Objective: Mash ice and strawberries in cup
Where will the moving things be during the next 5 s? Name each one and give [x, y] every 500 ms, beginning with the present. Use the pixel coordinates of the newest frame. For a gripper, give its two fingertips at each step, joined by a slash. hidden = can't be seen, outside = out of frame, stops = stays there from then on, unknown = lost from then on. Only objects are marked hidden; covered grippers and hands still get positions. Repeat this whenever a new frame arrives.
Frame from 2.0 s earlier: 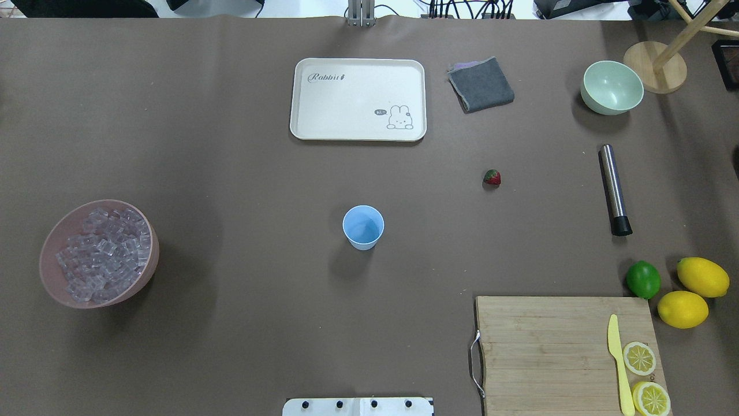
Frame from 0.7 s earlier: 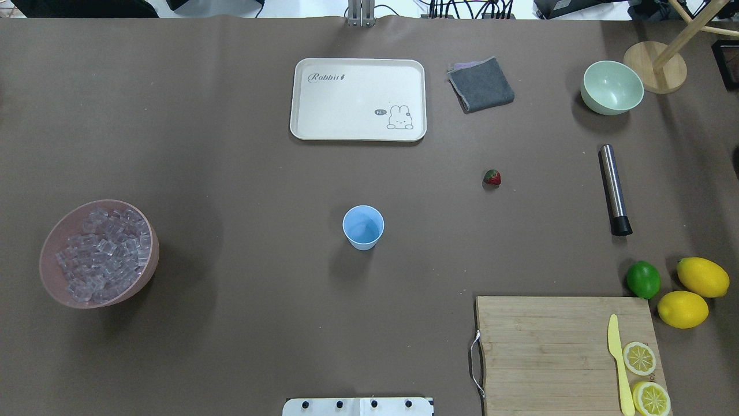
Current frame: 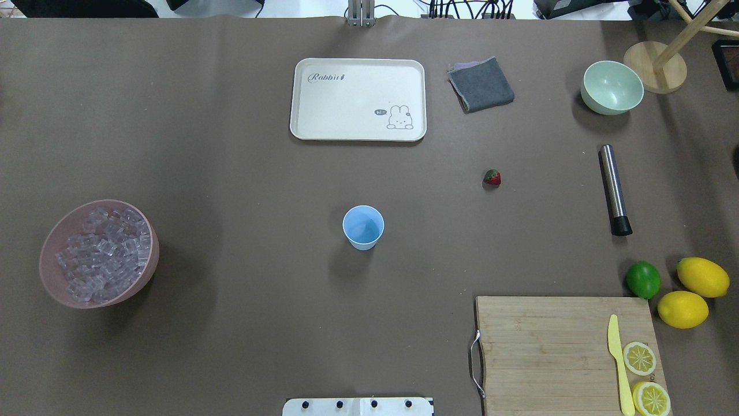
robot's left gripper: outside outside outside outside outside outside outside outside outside [10, 223]/[64, 220] [54, 234]/[104, 230]

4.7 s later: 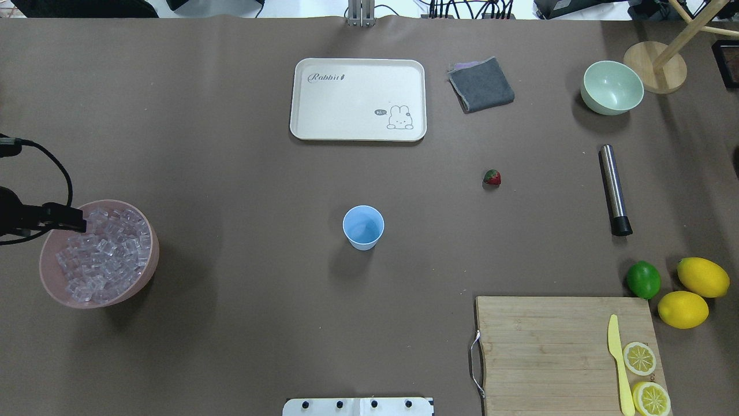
robot's left gripper: [28, 230]/[81, 226] [64, 233]/[111, 230] [78, 233]/[122, 231] [82, 239]/[127, 235] [76, 249]/[121, 245] [76, 258]/[120, 255] [84, 263]/[124, 259] [83, 263]/[121, 260] [90, 263]/[118, 260] [98, 259]/[112, 258] [86, 245]/[101, 243]

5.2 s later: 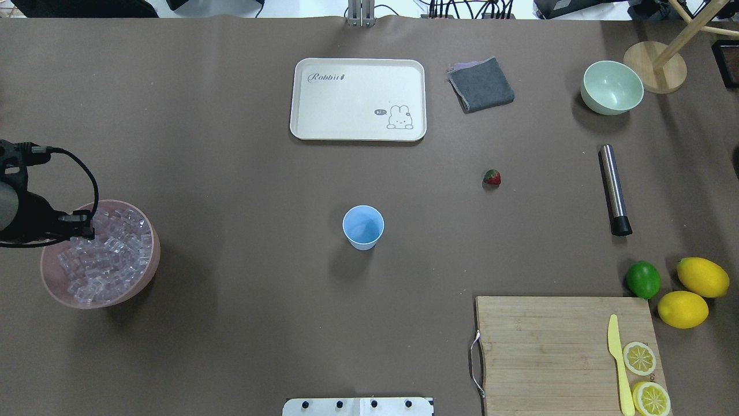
clear ice cube: [84, 238] [118, 212] [217, 197] [312, 199] [345, 214] [363, 226] [366, 231] stops
robot's left gripper: [78, 236]/[93, 234] [104, 204]/[118, 201] [223, 182]/[237, 177] [307, 188]/[320, 184] [342, 205]/[355, 202] [359, 213]/[372, 209] [355, 213]/[383, 205] [302, 206]/[349, 197] [210, 187]/[260, 196] [119, 168]/[166, 191] [100, 166]/[142, 192]

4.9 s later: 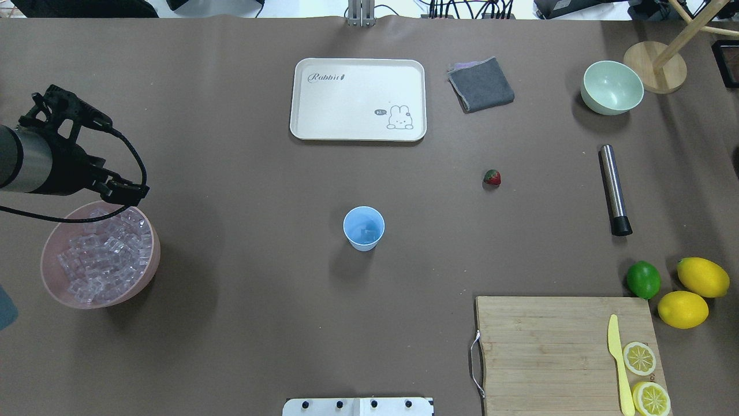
clear ice cube: [114, 254] [114, 254] [114, 254] [114, 254] hidden hidden [114, 254] [112, 252] [99, 241] [132, 220] [212, 196]
robot's left gripper: [103, 164]/[145, 190] [87, 187]/[127, 211] [86, 196]/[125, 219] [87, 213]/[124, 236] [87, 227]/[120, 247] [90, 235]/[118, 254] [96, 241]/[119, 256] [104, 246]/[113, 251] [93, 240]/[102, 246] [94, 210]/[104, 215] [182, 154]/[192, 157]

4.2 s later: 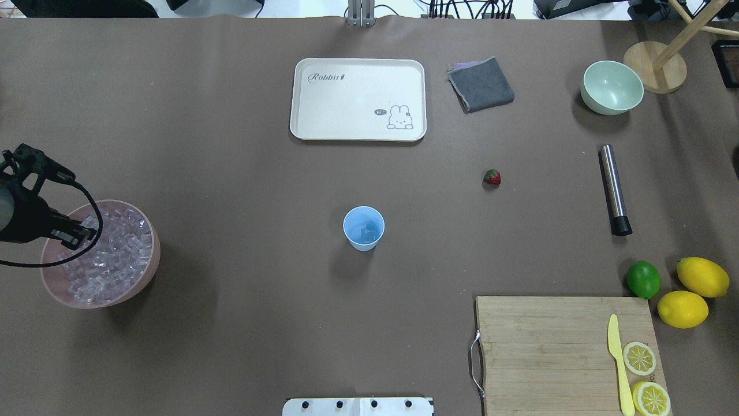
clear ice cube: [90, 233] [169, 209] [249, 184] [322, 172] [356, 213] hidden hidden hidden [357, 237] stops
robot's left gripper: [84, 229]/[93, 234] [130, 183]/[140, 188] [224, 146]/[235, 148] [313, 173]/[324, 174] [346, 214]/[357, 216] [360, 225]/[370, 226] [356, 227]/[378, 230] [317, 203]/[363, 209] [188, 180]/[235, 194] [72, 210]/[126, 218] [50, 226]/[101, 222]

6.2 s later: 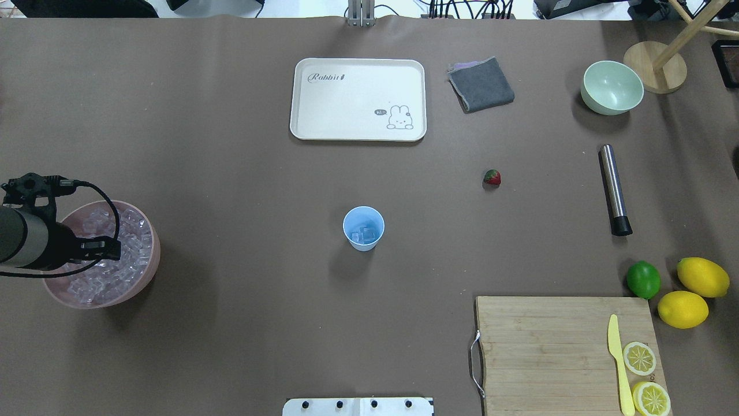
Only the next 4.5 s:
clear ice cube: [105, 259] [105, 259] [107, 258] [110, 257] [109, 256] [97, 244] [94, 218] [144, 185] [249, 183] [349, 200]
robot's left gripper: [80, 257]/[119, 253] [81, 259]/[110, 256] [84, 260]/[111, 258] [89, 263]/[113, 261] [93, 264]/[108, 263] [85, 253]/[97, 252] [66, 227]/[79, 227] [134, 190]/[145, 189] [264, 181]/[275, 180] [329, 201]/[340, 201]

